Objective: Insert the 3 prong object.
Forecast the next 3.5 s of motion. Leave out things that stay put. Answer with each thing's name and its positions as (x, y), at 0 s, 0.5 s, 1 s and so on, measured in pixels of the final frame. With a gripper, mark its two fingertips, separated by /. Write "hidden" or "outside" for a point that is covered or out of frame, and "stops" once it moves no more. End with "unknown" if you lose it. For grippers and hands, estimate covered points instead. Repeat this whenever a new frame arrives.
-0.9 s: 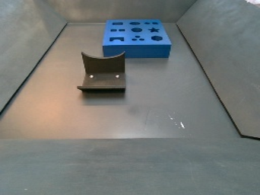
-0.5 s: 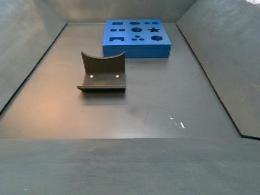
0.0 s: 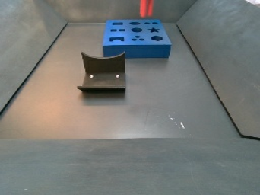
red three-prong peg: (147, 0) (144, 13) (143, 20) (141, 21) (138, 22) (139, 25) (140, 30) (140, 35)
robot gripper: outside (136, 15)/(151, 18) (136, 16)/(151, 20) (135, 17)/(149, 21) (133, 17)/(145, 22) (134, 21)/(146, 26) (135, 26)/(147, 32) (135, 32)/(146, 37)

